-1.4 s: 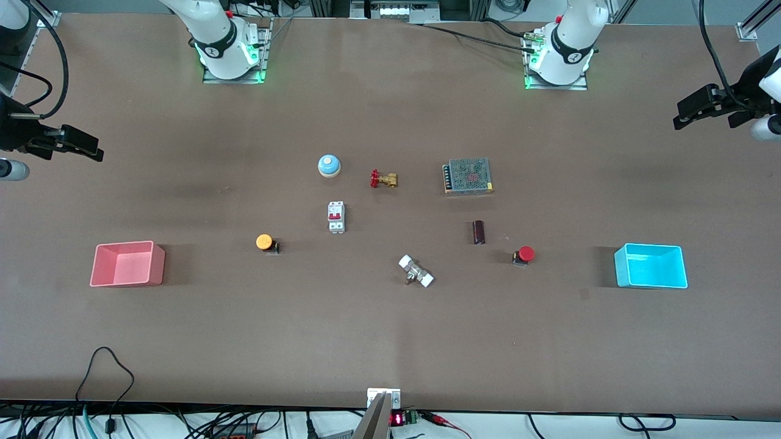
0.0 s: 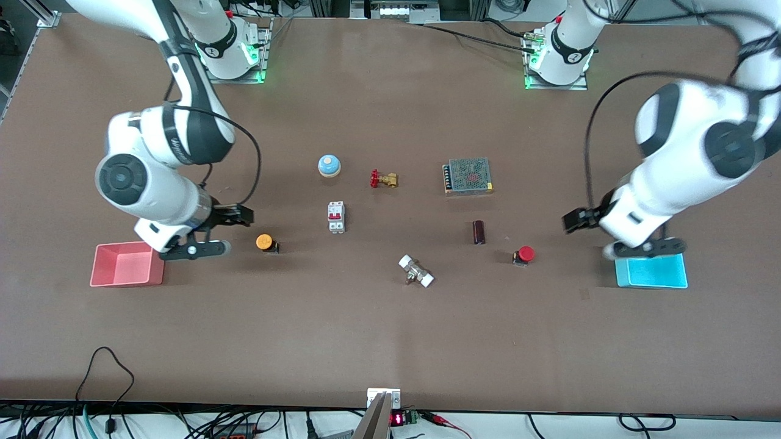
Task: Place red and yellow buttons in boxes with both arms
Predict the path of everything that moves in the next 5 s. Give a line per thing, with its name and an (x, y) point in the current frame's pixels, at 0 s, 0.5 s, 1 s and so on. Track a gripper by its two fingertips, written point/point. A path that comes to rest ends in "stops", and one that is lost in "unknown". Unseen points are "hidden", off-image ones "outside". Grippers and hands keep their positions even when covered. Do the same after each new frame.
yellow push button: (267, 244) (267, 244) (267, 244) (267, 244) (267, 244) (267, 244) (252, 247) (225, 252) (199, 257) (145, 258) (124, 259)
red push button: (524, 255) (524, 255) (524, 255) (525, 255) (530, 257) (536, 258) (564, 260) (610, 262) (655, 264) (652, 265) (648, 264)
robot's left gripper: (566, 230)/(606, 228) (516, 251)/(550, 247) (511, 254)/(544, 249) (510, 257)/(541, 253) (514, 260)/(534, 257) (519, 261)/(533, 259) (572, 264)/(588, 261) (636, 264)/(652, 262) (663, 267)/(678, 266) (648, 269)/(663, 269) (645, 267)/(659, 267)
robot's right gripper: (210, 227)/(247, 224) (232, 239)/(267, 236) (242, 243)/(275, 240) (246, 243)/(278, 241) (249, 246)/(279, 244) (257, 245)/(282, 243) (259, 245)/(280, 243) (261, 246)/(276, 245) (206, 256)/(223, 256) (135, 257)/(152, 258) (114, 259)/(131, 258)

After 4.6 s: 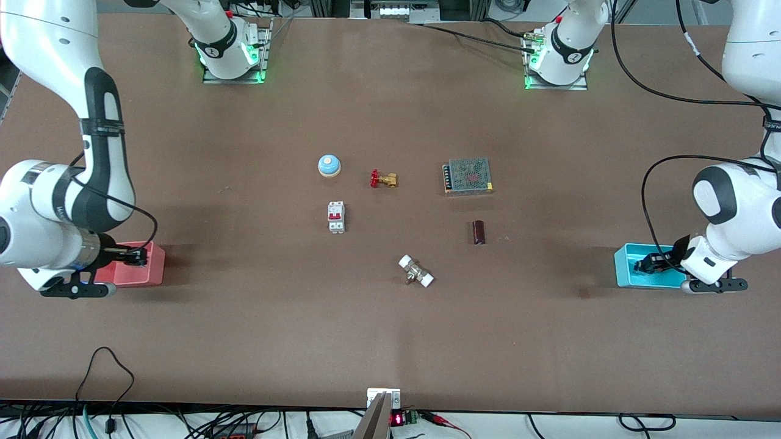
robot's left gripper: (646, 269)/(660, 269) (645, 267)/(660, 267) (642, 269)/(675, 268) (669, 257)/(706, 257) (645, 215)/(688, 218) (640, 178)/(687, 181) (673, 157)/(723, 159) (692, 125)/(745, 125) (697, 112)/(750, 111) stops
robot's right gripper: (127, 257)/(144, 257) (113, 261)/(130, 260) (112, 262)/(129, 261) (118, 260)/(134, 260) (122, 259)/(138, 258) (126, 259)/(143, 258) (112, 261)/(146, 259) (96, 261)/(132, 260) (68, 255)/(109, 251) (77, 236)/(119, 231) (52, 197)/(98, 197)

